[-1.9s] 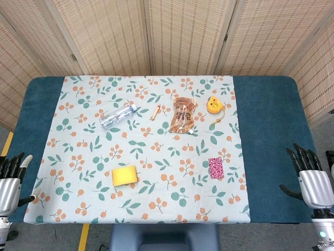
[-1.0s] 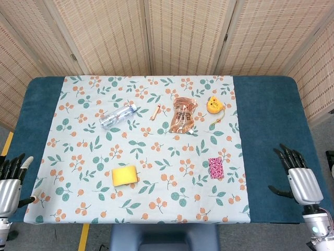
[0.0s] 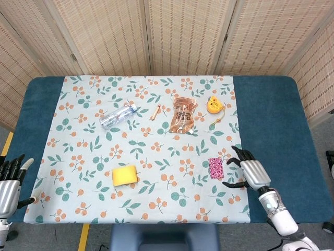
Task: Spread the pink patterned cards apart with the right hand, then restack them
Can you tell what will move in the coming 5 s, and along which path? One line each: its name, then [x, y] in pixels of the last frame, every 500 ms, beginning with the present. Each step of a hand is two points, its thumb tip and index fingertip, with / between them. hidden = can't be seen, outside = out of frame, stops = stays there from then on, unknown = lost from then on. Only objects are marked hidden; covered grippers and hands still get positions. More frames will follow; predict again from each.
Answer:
pink patterned card: [216, 168] [216, 168] [216, 168] [206, 170] [199, 171] [199, 171] [199, 171] [197, 171] [194, 172] [193, 172] [195, 174]
pink patterned card: [216, 168] [216, 168] [216, 168] [211, 169] [207, 169] [207, 169] [207, 169] [204, 170] [199, 170] stops
left robot hand: [40, 191]/[33, 159] [41, 192]/[34, 161] [42, 192]/[35, 162] [39, 193]/[32, 162] [37, 193]/[29, 163] [39, 194]/[31, 163] [40, 194]/[33, 163] [38, 195]/[31, 164] [37, 195]/[30, 164] stops
right robot hand: [222, 183]/[227, 164] [214, 182]/[219, 165] [215, 181]/[220, 165] [205, 184]/[209, 167] [193, 188]/[196, 169] [206, 184]/[211, 167] [212, 184]/[218, 167] [207, 185]/[213, 168] [198, 187]/[203, 169] [193, 185]/[197, 166] [191, 189]/[195, 170]

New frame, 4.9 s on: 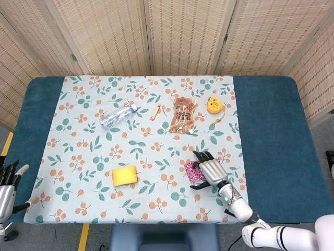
pink patterned card: [194, 172] [198, 184] [199, 187] [200, 190] [201, 194] stops
pink patterned card: [214, 168] [214, 168] [214, 168] [214, 168] [214, 168] [214, 168] [214, 168] [214, 168] [214, 168] [215, 171] [214, 178]
right robot hand: [190, 186]/[194, 168] [197, 200]/[199, 180] [195, 200]/[198, 181] [194, 201]/[197, 182] [201, 200]/[202, 180] [209, 187]/[208, 166] [213, 180]/[210, 158] [213, 180]/[211, 158] [214, 179]/[211, 158] [215, 182]/[211, 160] [215, 189]/[210, 167]

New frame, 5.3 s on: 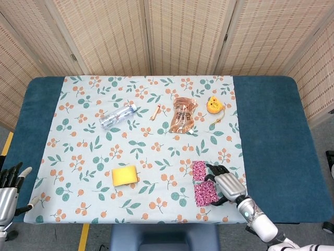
pink patterned card: [199, 171] [199, 171] [199, 171] [199, 171] [199, 171] [199, 171] [199, 171] [200, 170] [203, 174] [203, 189] [201, 196]
pink patterned card: [210, 192] [203, 196] stops
right robot hand: [211, 203]/[205, 180] [204, 208]/[198, 186] [202, 207]/[198, 185] [203, 208]/[198, 185] [206, 192]/[201, 168] [201, 183]/[197, 160] [198, 181]/[195, 159] [199, 181]/[195, 159] [202, 186]/[197, 163] [204, 201]/[195, 178] [204, 207]/[194, 184]

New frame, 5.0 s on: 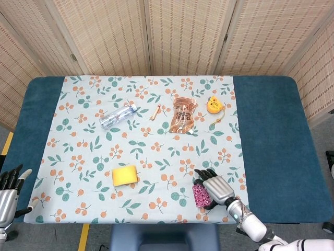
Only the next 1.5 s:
robot's right hand: [202, 188] [202, 189] [201, 190] [207, 181]

